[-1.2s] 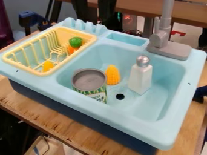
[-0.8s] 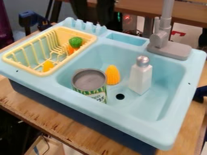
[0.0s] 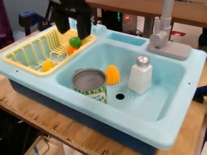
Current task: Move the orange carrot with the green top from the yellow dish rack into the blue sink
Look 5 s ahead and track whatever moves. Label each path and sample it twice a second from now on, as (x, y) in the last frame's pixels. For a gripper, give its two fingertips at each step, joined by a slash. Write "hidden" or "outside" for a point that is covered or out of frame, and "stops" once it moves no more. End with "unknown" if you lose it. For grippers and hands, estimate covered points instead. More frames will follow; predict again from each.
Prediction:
orange toy carrot with green top: (75, 47) (75, 47) (75, 47) (75, 47) (75, 47) (75, 46) (76, 38) (94, 12) (115, 39) (133, 79) (139, 101)
black robot gripper: (63, 32)/(84, 38) (65, 37)/(85, 42) (65, 40)/(84, 45) (64, 40)/(83, 44) (62, 41)/(81, 44) (65, 41)/(81, 43) (68, 32)/(82, 33) outside outside (122, 69)/(141, 75) (129, 91)/(146, 101)

